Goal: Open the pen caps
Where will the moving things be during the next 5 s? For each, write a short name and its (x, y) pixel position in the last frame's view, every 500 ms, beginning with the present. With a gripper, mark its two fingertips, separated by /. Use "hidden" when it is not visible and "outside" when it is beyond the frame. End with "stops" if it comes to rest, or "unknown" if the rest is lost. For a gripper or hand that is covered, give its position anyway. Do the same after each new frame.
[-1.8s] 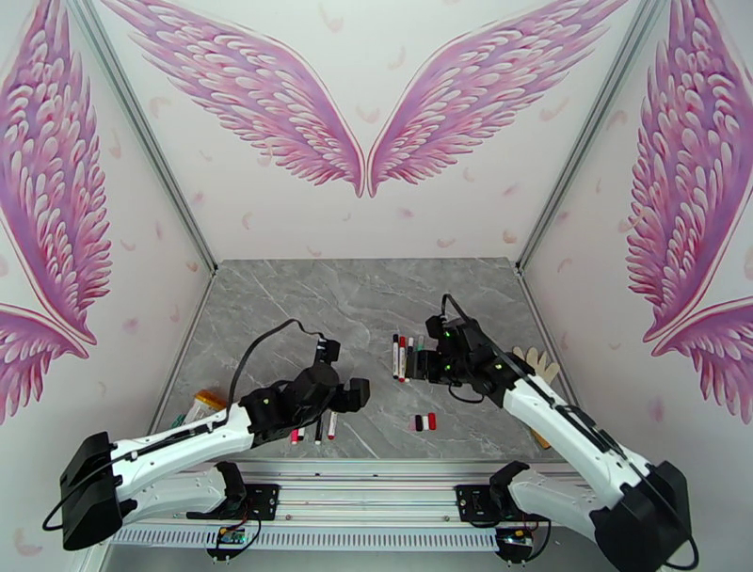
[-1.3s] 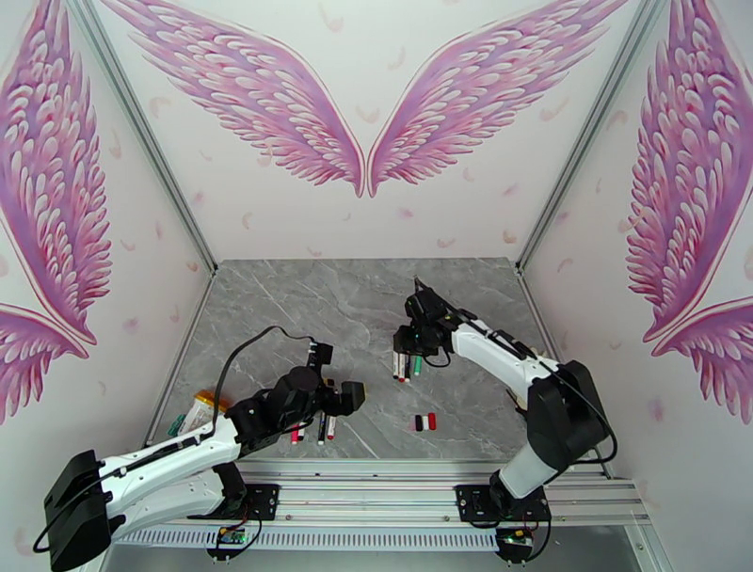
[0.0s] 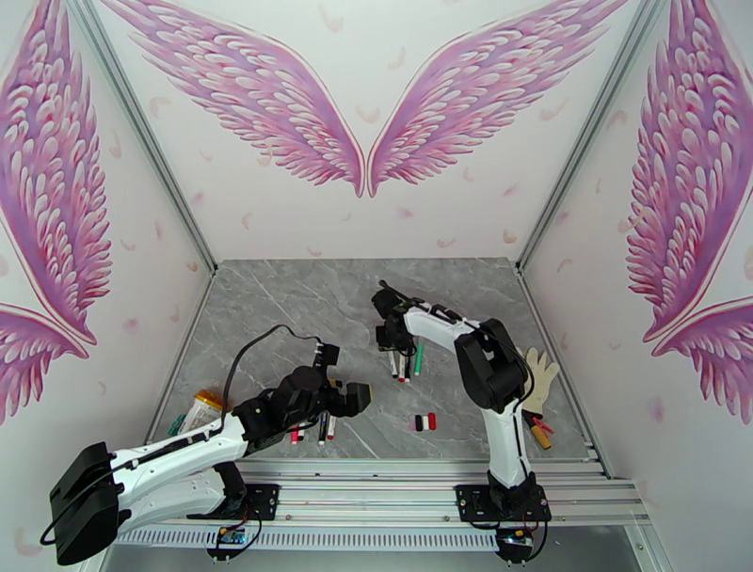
white marker with black tip: (392, 358) (391, 359) (391, 365) (386, 374) (378, 371) (375, 373) (375, 377) (377, 384) (379, 390) (384, 394) (388, 395)
left gripper: (371, 394)/(337, 384) (366, 395)/(331, 384) (365, 394)/(331, 384) (375, 390)/(340, 380) (386, 386)/(354, 378) (385, 382)/(358, 377) (382, 387)/(369, 384) (383, 397)/(371, 390) (384, 406)/(373, 396) (389, 410)/(377, 399) (392, 411)/(380, 401)
right gripper: (385, 346)/(395, 346) (384, 347)/(394, 347) (384, 351)/(394, 351) (381, 360)/(390, 360) (374, 359)/(384, 361) (373, 359)/(384, 362) (375, 361)/(385, 365) (379, 366)/(388, 368) (382, 369)/(391, 370) (384, 366)/(395, 369) (386, 365)/(397, 368)

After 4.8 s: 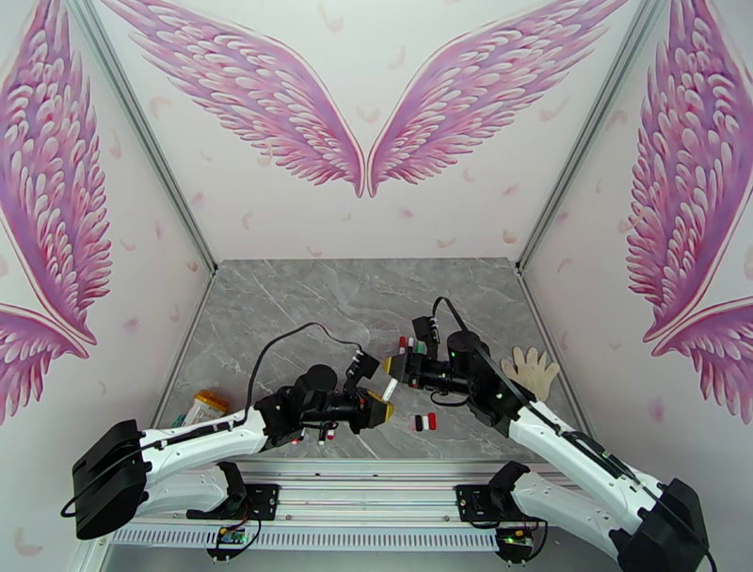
white marker with black tip: (387, 395) (388, 394) (394, 392) (393, 397) (385, 405) (364, 387) (362, 384) (364, 385) (365, 386) stops
left gripper: (392, 412)/(380, 401) (393, 411)/(381, 400) (396, 406)/(387, 398) (395, 413)/(386, 404) (386, 421)/(376, 412) (369, 404)/(359, 397) (368, 400)/(358, 393) (369, 402)/(358, 395) (370, 403)/(359, 396) (371, 404)/(360, 397) (368, 407)/(356, 401)
right gripper: (386, 365)/(397, 368) (387, 365)/(398, 368) (400, 357)/(409, 361) (415, 340)/(424, 344) (420, 338)/(428, 343) (433, 370)/(441, 373) (440, 399)/(448, 401) (439, 408)/(448, 409) (437, 415)/(446, 416) stops

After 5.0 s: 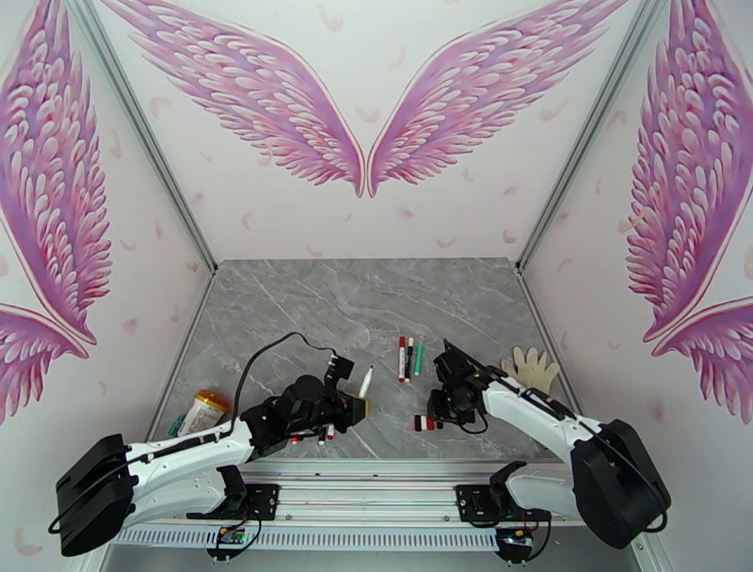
white marker with black tip: (362, 392) hidden hidden hidden hidden hidden (342, 415) stops
left gripper: (368, 407)/(356, 401) (362, 411)/(351, 406) (356, 415)/(346, 411) (349, 419)/(341, 415) (349, 423)/(337, 420) (357, 417)/(337, 412) (368, 405)/(339, 396) (373, 398)/(341, 387) (379, 399)/(346, 387) stops
right gripper: (432, 415)/(448, 415) (423, 408)/(438, 408) (414, 401)/(428, 401) (405, 394)/(418, 393) (406, 394)/(419, 393) (409, 389)/(422, 388) (410, 371)/(424, 372) (407, 346)/(421, 347) (397, 340)/(412, 341) (394, 342)/(405, 343) (392, 342)/(401, 343)

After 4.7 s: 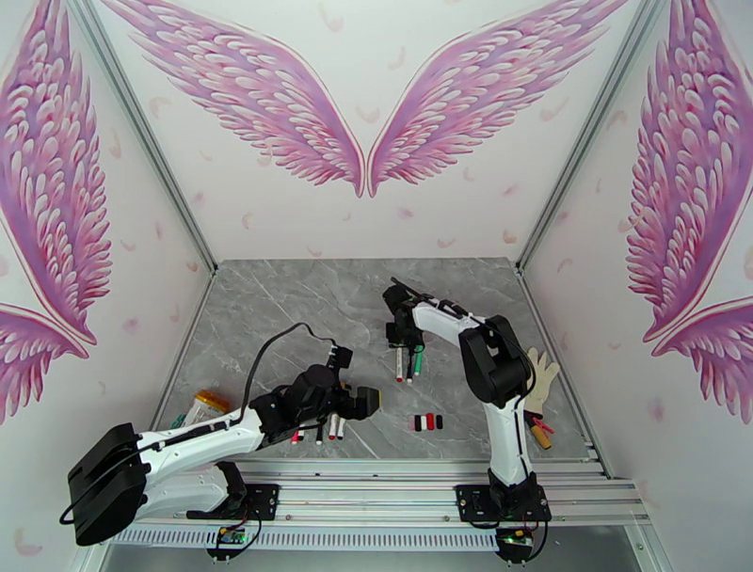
white marker with red end: (399, 360) (395, 361) (391, 362) (387, 362) (384, 366) (381, 369) (380, 374) (381, 378) (384, 379) stops
left gripper: (380, 400)/(348, 388) (380, 393)/(349, 383) (381, 387)/(349, 378) (381, 380)/(349, 373) (385, 377)/(359, 371) (389, 374)/(368, 369) (391, 377)/(376, 373) (392, 383)/(380, 378) (394, 385)/(382, 379) stops

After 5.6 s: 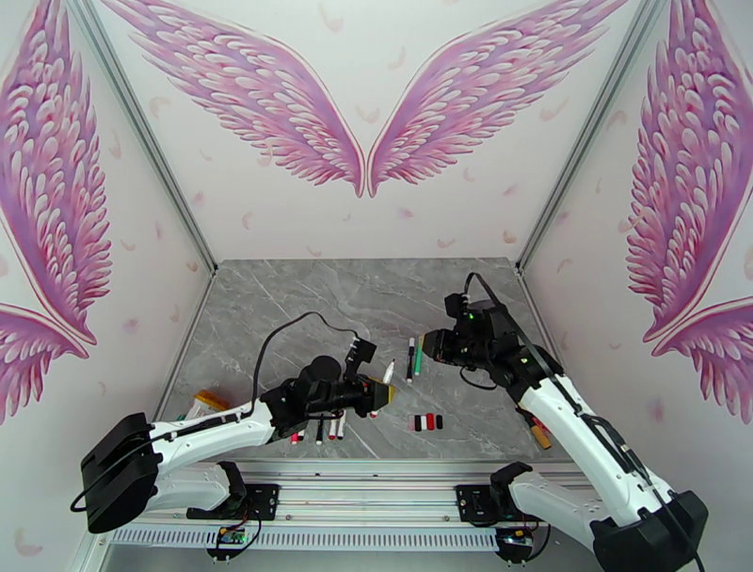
white marker with red end: (382, 387) (375, 387) (372, 389) (370, 390) (369, 392) (371, 394) (367, 403) (362, 406) (360, 408) (356, 415) (351, 417)
left gripper: (394, 393)/(382, 387) (384, 392)/(373, 386) (380, 395)/(369, 389) (379, 396)/(368, 390) (378, 398)/(367, 392) (379, 400)/(368, 394) (374, 406)/(364, 401) (367, 409)/(358, 405) (365, 411)/(355, 407) (361, 418)/(352, 415) (361, 414)/(344, 410)
right gripper: (421, 341)/(429, 345) (439, 391)/(447, 394) (441, 410)/(451, 411) (441, 416)/(451, 417) (440, 418)/(452, 418) (435, 417)/(449, 417) (428, 401)/(441, 403) (413, 393)/(426, 392) (406, 391)/(419, 390) stops

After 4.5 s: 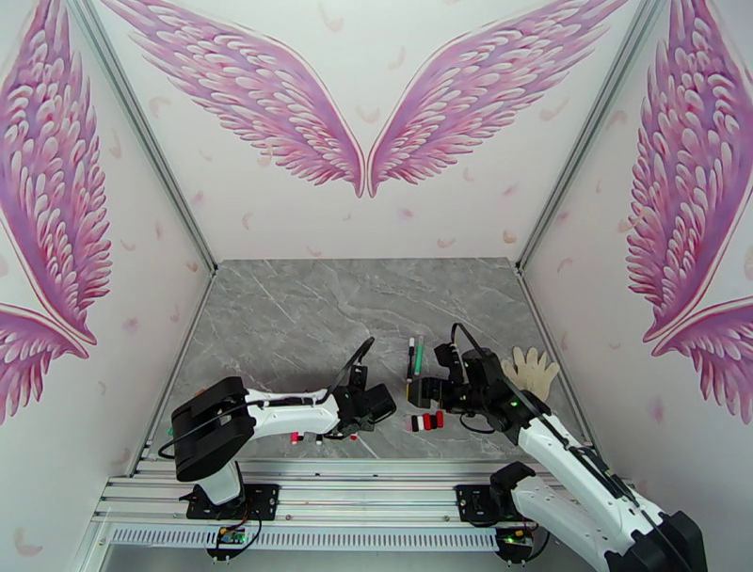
black marker with white cap: (411, 360) (411, 360) (411, 360) (411, 360) (411, 360) (410, 359) (407, 356) (403, 352) (395, 357) (391, 366) (388, 367)
left gripper: (361, 418)/(352, 415) (361, 414)/(344, 410) (370, 408)/(342, 400) (379, 402)/(345, 387) (381, 401)/(345, 384) (381, 401)/(345, 384) (380, 397)/(344, 383) (378, 394)/(344, 383) (381, 388)/(349, 380) (388, 382)/(356, 377) (392, 385)/(375, 380)
right gripper: (406, 391)/(419, 390) (406, 391)/(419, 390) (412, 373)/(426, 374) (412, 353)/(425, 355) (408, 345)/(421, 347) (404, 341)/(416, 343) (402, 335)/(412, 337) (399, 330)/(409, 332) (393, 332)/(401, 334) (391, 338)/(399, 341) (389, 340)/(398, 344)

